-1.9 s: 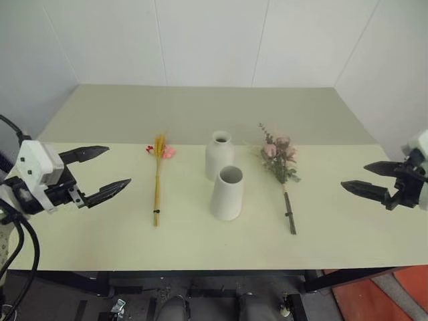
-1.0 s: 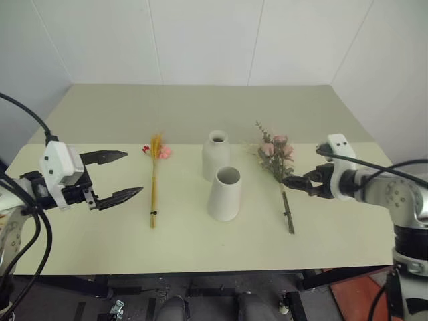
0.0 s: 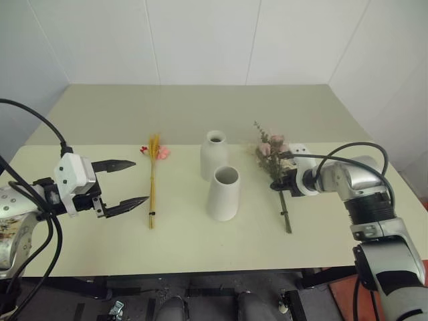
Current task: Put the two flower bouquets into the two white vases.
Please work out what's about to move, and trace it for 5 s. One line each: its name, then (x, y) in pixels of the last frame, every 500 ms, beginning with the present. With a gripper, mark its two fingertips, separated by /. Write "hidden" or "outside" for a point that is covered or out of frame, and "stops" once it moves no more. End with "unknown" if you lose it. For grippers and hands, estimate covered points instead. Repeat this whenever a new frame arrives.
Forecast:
pink rose bouquet: (276, 166) (290, 86) (290, 33) (264, 35) (238, 37) (230, 52) (224, 60) (230, 67) (232, 78) (231, 101) (231, 107)
left gripper: (136, 164)/(149, 197) (131, 155)/(146, 187) (127, 150)/(144, 181) (122, 151)/(140, 181) (117, 153)/(137, 182) (115, 150)/(135, 180) (114, 149)/(135, 179) (113, 148)/(135, 179) (113, 147)/(134, 177) (115, 148)/(135, 177) (116, 148)/(137, 178)
right gripper: (276, 183)/(270, 186) (282, 110)/(276, 110) (276, 59)/(270, 57) (251, 61)/(245, 60) (225, 64)/(219, 64) (219, 86)/(213, 85) (215, 95)/(209, 95) (224, 100)/(200, 103) (216, 110)/(194, 121) (230, 117)/(209, 134) (252, 127)/(234, 150)

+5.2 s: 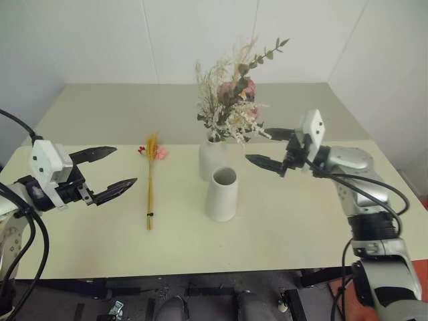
pink rose bouquet: (231, 110) (235, 110) (236, 108) (239, 109) (239, 109) (241, 110) (240, 110) (239, 110) (238, 110) (237, 111) (234, 111)
yellow wheat and flower bouquet: (151, 175) (155, 175) (156, 173) (158, 160) (157, 144) (140, 57) (181, 59) (215, 65) (238, 85) (254, 125) (265, 148)
left gripper: (117, 148)/(137, 178) (138, 166)/(165, 174) (144, 176)/(167, 179) (150, 164)/(166, 167) (153, 150)/(160, 151) (144, 57)/(149, 56) (185, 57)/(192, 56) (220, 74)/(225, 75) (238, 96)/(241, 104) (238, 113)/(241, 134) (216, 132)/(220, 158)
right gripper: (261, 131)/(245, 156) (297, 148)/(288, 178) (296, 149)/(286, 179) (303, 154)/(294, 184) (314, 157)/(304, 188) (344, 174)/(335, 208) (353, 180)/(341, 212) (356, 182)/(343, 214) (358, 182)/(344, 215) stops

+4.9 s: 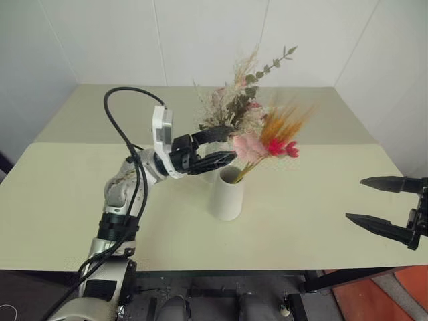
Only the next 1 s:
left gripper: (233, 129)/(237, 154) (146, 144)/(153, 174) (119, 162)/(127, 192)

